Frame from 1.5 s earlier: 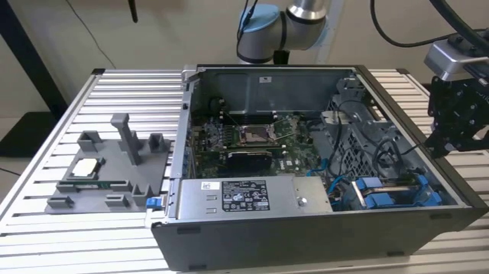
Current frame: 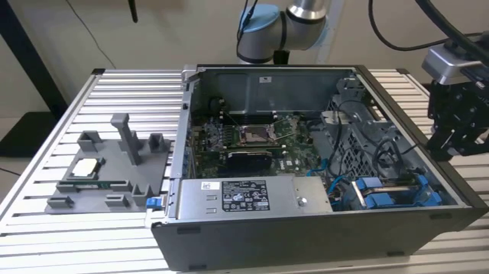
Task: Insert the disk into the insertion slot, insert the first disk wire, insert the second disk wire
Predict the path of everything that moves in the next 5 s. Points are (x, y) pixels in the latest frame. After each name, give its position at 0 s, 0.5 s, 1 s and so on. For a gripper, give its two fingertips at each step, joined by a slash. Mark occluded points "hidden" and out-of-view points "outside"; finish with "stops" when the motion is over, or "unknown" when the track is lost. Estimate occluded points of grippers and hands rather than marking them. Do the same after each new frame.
gripper: (432, 148)/(441, 158) (434, 149)/(443, 160) (434, 149)/(443, 160) (436, 152)/(441, 157) (436, 152)/(441, 157) (437, 153)/(440, 156) (437, 153)/(439, 156) (436, 151)/(438, 153) (431, 149)/(434, 152) (423, 147)/(426, 150) (423, 147)/(425, 150)

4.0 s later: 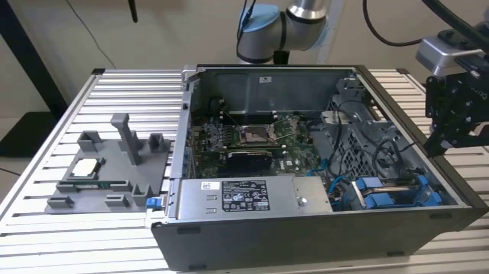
black disk cable with connector: (413, 147) (411, 146) (409, 145) (408, 145) (405, 143) (403, 141) (402, 140) (399, 139) (393, 140) (389, 142) (388, 147)
gripper: (431, 149)/(434, 152) (423, 147)/(426, 150) (423, 147)/(425, 150) (423, 147)/(425, 150) (420, 144)/(422, 147) (418, 142)/(420, 145) (417, 140)/(419, 143) (412, 140)/(414, 142) (403, 140)/(405, 143) (397, 142)/(399, 145) (397, 148)/(399, 151)

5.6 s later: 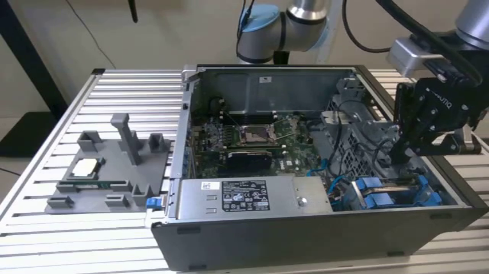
black disk cable with connector: (387, 152) (387, 158) (386, 160) (386, 162) (387, 162) (388, 164) stops
gripper: (396, 156)/(398, 159) (395, 163)/(397, 166) (393, 166)/(395, 169) (393, 166)/(395, 169) (395, 166)/(397, 169) (398, 168)/(400, 171) (396, 170)/(398, 173) (396, 170)/(398, 173) (397, 171)/(399, 174) (396, 172)/(398, 175) (394, 174)/(396, 177)

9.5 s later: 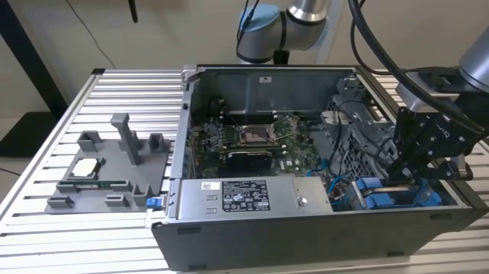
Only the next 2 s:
gripper: (393, 175)/(395, 178) (393, 175)/(395, 178) (393, 174)/(395, 177) (399, 163)/(403, 171) (405, 154)/(410, 162)

